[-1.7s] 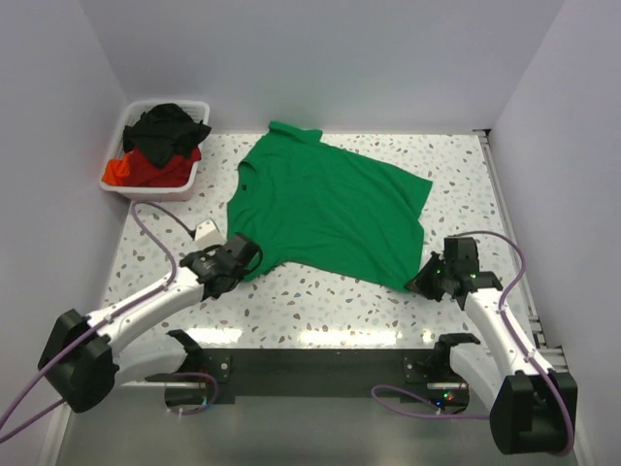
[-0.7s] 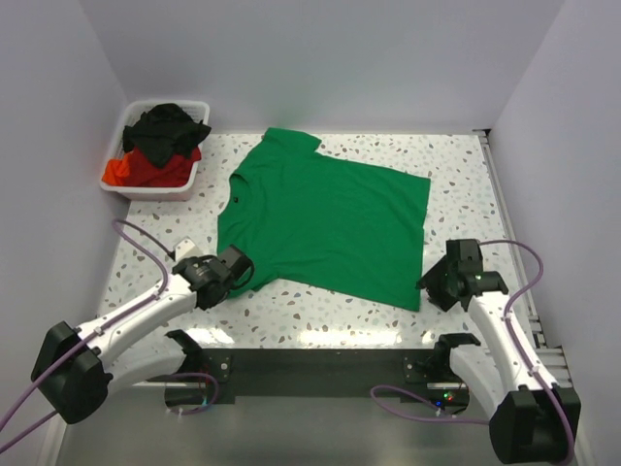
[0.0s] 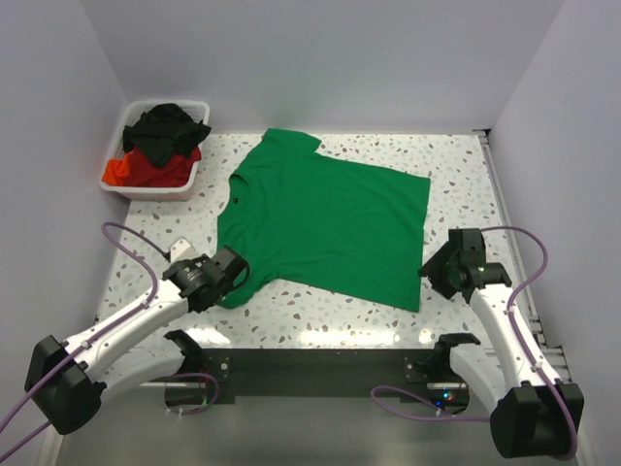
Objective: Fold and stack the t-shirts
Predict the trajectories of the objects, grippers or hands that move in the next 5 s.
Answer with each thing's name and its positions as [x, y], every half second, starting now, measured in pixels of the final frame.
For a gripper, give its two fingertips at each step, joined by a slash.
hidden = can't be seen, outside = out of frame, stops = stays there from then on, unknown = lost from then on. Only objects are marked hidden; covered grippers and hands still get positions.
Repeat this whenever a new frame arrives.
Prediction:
robot's left gripper: [208, 295]/[219, 284] [255, 290]/[259, 288] [258, 285]/[263, 284] [257, 283]/[263, 282] [259, 283]/[264, 282] [262, 288]/[267, 287] [256, 287]/[262, 286] [252, 286]/[258, 285] stops
robot's right gripper: [420, 273]/[432, 285] [404, 267]/[415, 274] [399, 262]/[410, 269] stops

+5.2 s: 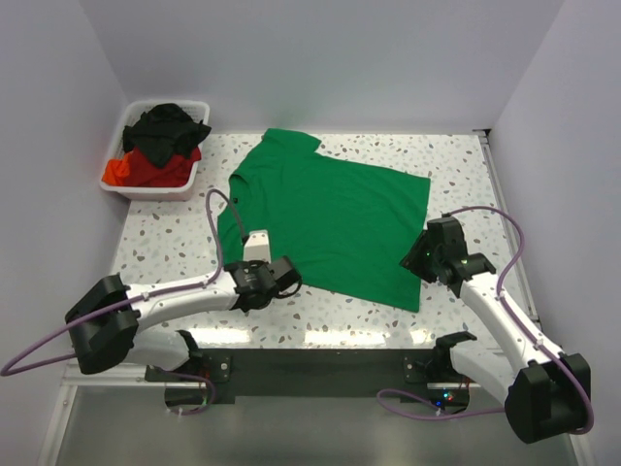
green t-shirt: [320, 221] [317, 232] [317, 237] [317, 239] [317, 241] [317, 242] [317, 243] [318, 243] [322, 243] stops
robot's left gripper: [259, 285]/[259, 285] [266, 316]/[266, 316] [267, 317]/[267, 317] [274, 324]/[274, 324] [262, 325]/[282, 326] [232, 301]/[252, 294] [233, 295]/[252, 288] [231, 294]/[250, 286] [226, 296]/[245, 288] [220, 293]/[239, 285] [228, 219]/[247, 209]
robot's right gripper: [401, 262]/[410, 268] [402, 261]/[411, 267] [403, 261]/[411, 266] [403, 262]/[411, 267] [401, 263]/[412, 270] [396, 269]/[408, 276] [397, 284]/[410, 290] [401, 285]/[413, 292] [411, 281]/[423, 288] [414, 277]/[425, 283] [405, 219]/[423, 229]

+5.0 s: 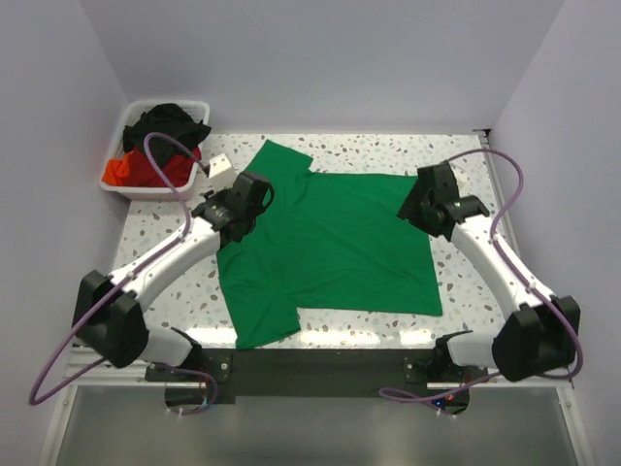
green t-shirt: [323, 243] [323, 243] [323, 243] [323, 243] [323, 238] [323, 229] [323, 222] stops
robot's left gripper: [230, 213]/[249, 203] [253, 180]/[268, 175] [253, 176]/[268, 173] [247, 195]/[263, 193] [237, 194]/[253, 190] [241, 180]/[257, 175] [239, 180]/[256, 175] [223, 166]/[242, 159] [238, 255]/[253, 249] [226, 302]/[238, 294] [233, 314]/[244, 307]
robot's right gripper: [403, 215]/[421, 225] [377, 180]/[398, 185] [377, 192]/[398, 196] [382, 197]/[402, 201] [382, 192]/[402, 197] [383, 179]/[403, 184] [382, 177]/[403, 182] [399, 154]/[424, 162] [408, 219]/[432, 227] [412, 227]/[435, 236] [412, 235]/[436, 244]

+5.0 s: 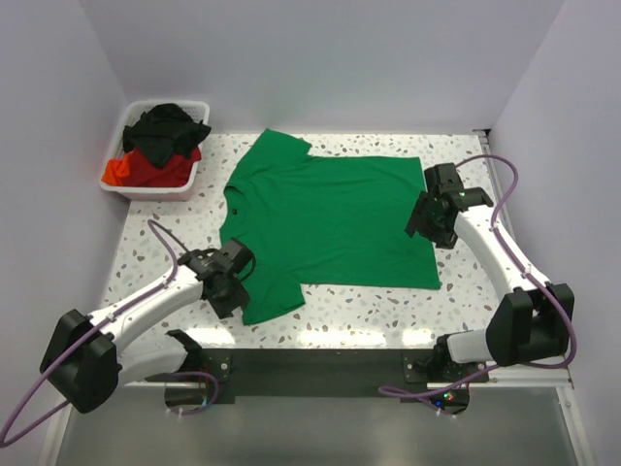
robot's left gripper: [232, 314]/[243, 306] [239, 322]/[245, 319] [241, 325]/[247, 321] [245, 322]/[251, 319] [249, 322]/[258, 318] [252, 319]/[256, 318] [255, 318]/[255, 318] [252, 295]/[252, 295] [246, 285]/[246, 285] [254, 280]/[254, 280] [253, 279]/[253, 279]
robot's right gripper: [413, 235]/[436, 244] [412, 237]/[435, 246] [412, 238]/[435, 248] [411, 239]/[434, 248] [410, 240]/[433, 249] [410, 238]/[432, 247] [410, 238]/[432, 246] [412, 248]/[434, 257] [413, 268]/[431, 277] [427, 281]/[436, 287] [430, 282]/[438, 288]

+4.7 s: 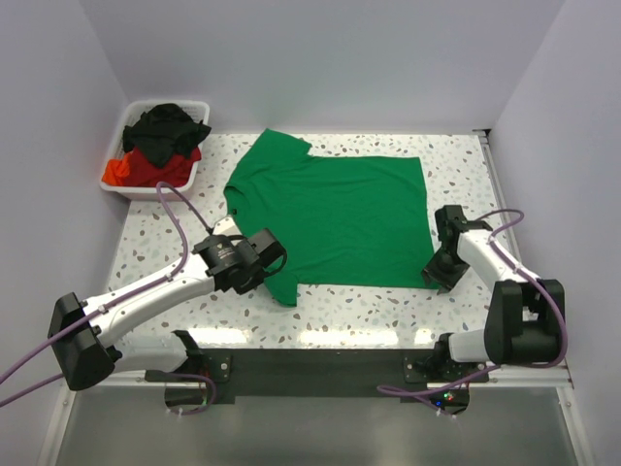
green t-shirt: [324, 218] [324, 218] [324, 218] [324, 218] [324, 215] [325, 209] [325, 202] [324, 199] stops
robot's left gripper: [253, 279]/[253, 279] [252, 280]/[252, 280] [251, 280]/[251, 280] [249, 278]/[249, 278] [241, 274]/[241, 274] [239, 252]/[239, 252] [228, 230]/[228, 230] [226, 210]/[226, 210] [231, 204]/[231, 204] [238, 188]/[238, 188] [233, 189]/[233, 189]
robot's right gripper: [428, 285]/[437, 292] [431, 284]/[438, 289] [430, 285]/[437, 290] [432, 286]/[432, 286] [438, 265]/[438, 265] [438, 251]/[438, 251] [433, 235]/[433, 235] [427, 215]/[427, 215] [423, 218]/[423, 218] [421, 212]/[421, 212] [416, 203]/[424, 212]

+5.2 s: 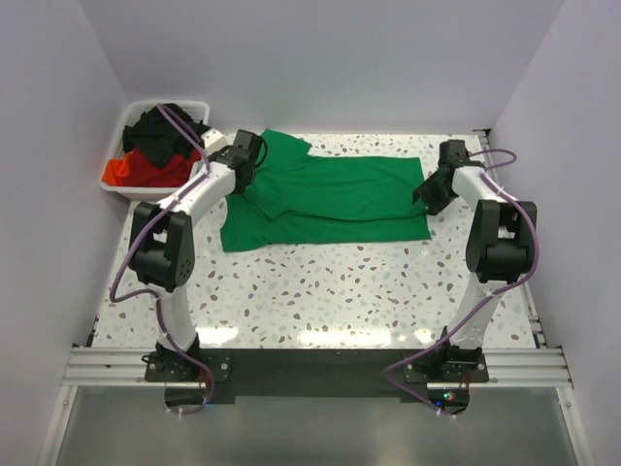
green t-shirt: [322, 195] [322, 194] [322, 194] [322, 194] [322, 194] [322, 195] [323, 198] [324, 207] [325, 216] [326, 220] [326, 222]
robot's left gripper: [229, 186]/[229, 186] [226, 185]/[239, 177] [222, 211]/[236, 204] [230, 239]/[244, 232] [232, 238]/[245, 232] [232, 242]/[246, 235] [222, 252]/[235, 245] [217, 260]/[230, 252] [209, 275]/[222, 268] [207, 267]/[220, 258] [212, 251]/[226, 243]
robot's right gripper: [415, 203]/[424, 212] [414, 197]/[424, 205] [402, 223]/[413, 230] [403, 235]/[413, 241] [402, 230]/[412, 235] [401, 233]/[411, 237] [410, 236]/[418, 241] [414, 245]/[422, 249] [417, 258]/[425, 263] [421, 262]/[429, 268] [418, 245]/[427, 250]

